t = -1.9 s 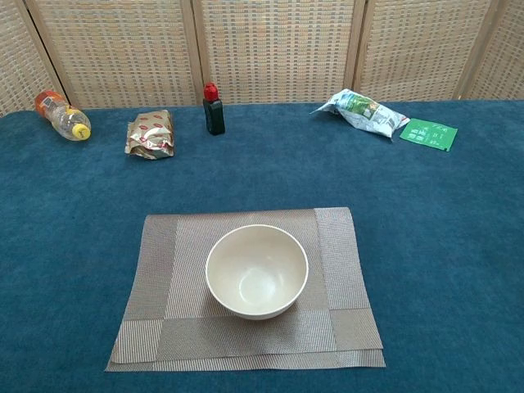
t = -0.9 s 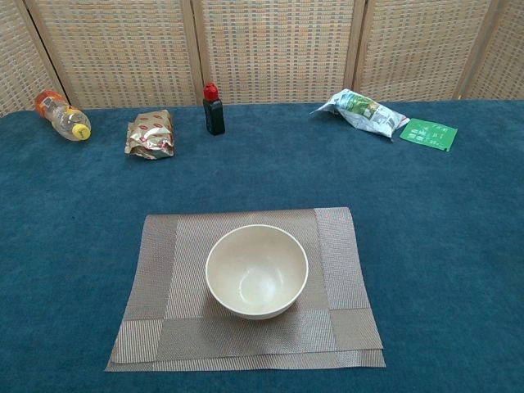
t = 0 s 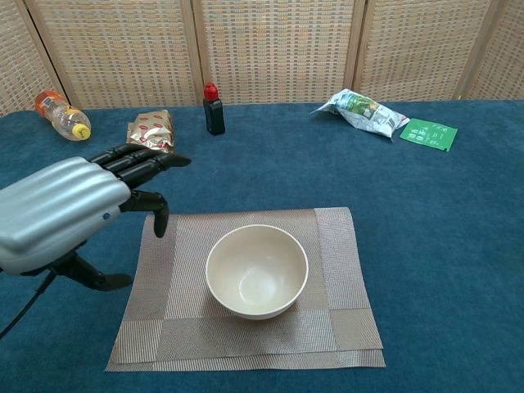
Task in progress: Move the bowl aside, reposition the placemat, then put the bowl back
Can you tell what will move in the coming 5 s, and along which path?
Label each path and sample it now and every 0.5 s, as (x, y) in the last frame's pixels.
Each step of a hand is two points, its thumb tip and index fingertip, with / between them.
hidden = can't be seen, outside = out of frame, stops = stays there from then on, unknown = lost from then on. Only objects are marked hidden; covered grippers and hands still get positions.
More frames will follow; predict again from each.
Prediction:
cream bowl: (257, 272) (257, 272) (257, 272) (247, 269) (195, 255) (78, 214) hidden hidden hidden (6, 236) hidden
left robot hand: (129, 280)/(160, 235) (190, 305)/(216, 264) (213, 312)/(232, 278) (207, 296)/(209, 280) (146, 266)/(153, 248) (38, 223)/(39, 211) outside outside outside outside outside

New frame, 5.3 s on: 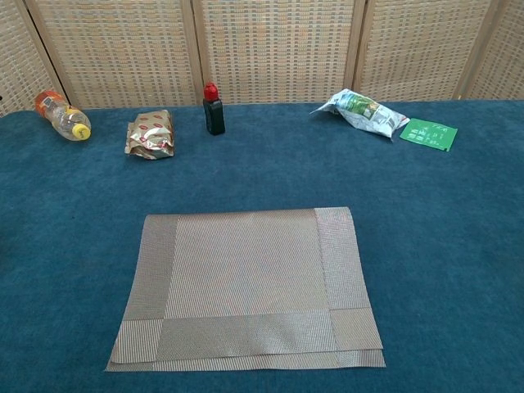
beige woven placemat: (250, 292) (250, 292) (250, 292) (250, 292) (250, 292) (250, 292) (250, 292) (250, 291) (249, 291) (247, 290) (245, 266)
left robot hand: outside (0, 246)/(0, 196) (19, 284)/(29, 245) (51, 328)/(67, 297) (87, 352)/(103, 328) (107, 359)/(122, 342) (116, 362)/(128, 349) (118, 357)/(127, 351) (118, 338)/(124, 336) (127, 271)/(131, 268) (139, 164)/(144, 160)

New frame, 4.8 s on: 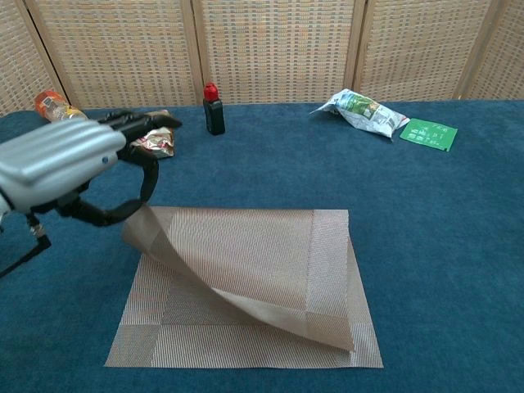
beige woven placemat: (245, 288) (246, 234) (248, 252) (248, 259) stops
left robot hand: (140, 203)/(144, 200) (138, 105)/(143, 100) (120, 115)/(142, 57) (33, 138)/(61, 46) outside outside outside outside outside outside outside
right robot hand: outside outside outside outside outside (477, 333)/(405, 199) (390, 367)/(325, 242) (378, 373)/(320, 258) (365, 364)/(314, 262) (350, 347)/(311, 274) (343, 344)/(320, 307)

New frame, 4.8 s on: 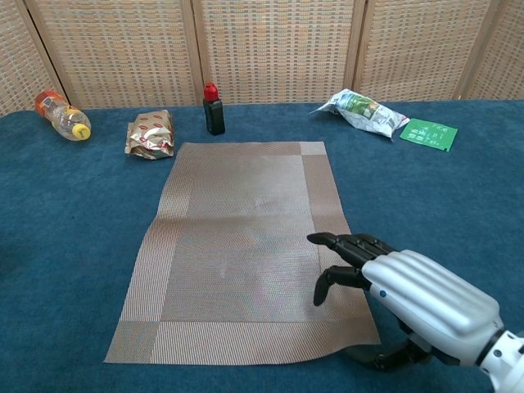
beige woven placemat: (247, 257) (246, 257) (246, 256) (249, 256) (265, 252) (329, 250) (370, 233) (371, 239) stops
left robot hand: outside outside outside outside outside outside outside outside outside (15, 199)/(61, 93) (121, 196)/(167, 116)
right robot hand: (346, 349)/(317, 303) (339, 337)/(325, 312) (337, 328)/(333, 318) (345, 324)/(342, 316) (384, 297)/(380, 288) (484, 236)/(477, 227) (516, 161)/(506, 154) outside outside outside outside

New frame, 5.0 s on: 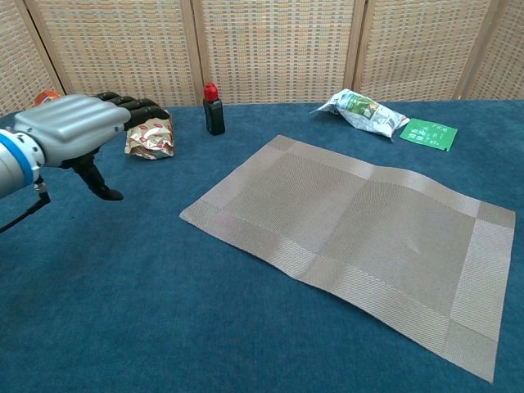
beige woven placemat: (369, 242) (369, 242) (369, 242) (371, 241) (372, 241) (371, 241) (362, 241) (350, 254) (329, 283) (320, 297) (316, 300)
left robot hand: (121, 196)/(167, 116) (150, 212)/(196, 142) (177, 224)/(221, 164) (199, 212)/(233, 172) (213, 205)/(242, 172) (212, 201)/(225, 186) (201, 199)/(211, 191) (187, 235)/(196, 229) (165, 307)/(174, 303) (155, 342)/(166, 340) (124, 368)/(208, 284)

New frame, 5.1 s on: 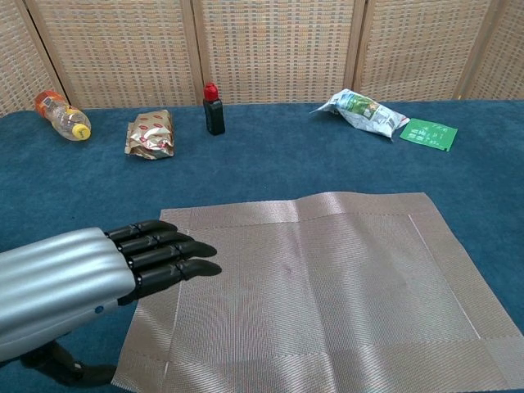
cream bowl: hidden hidden hidden hidden hidden hidden hidden (92, 170) (233, 206) (319, 240) (324, 249)
left robot hand: (117, 373)/(219, 269) (20, 301)/(82, 182) outside outside outside outside outside (70, 210)/(67, 198) (202, 238)/(203, 230) (282, 264)/(285, 260) (273, 272)/(319, 223)

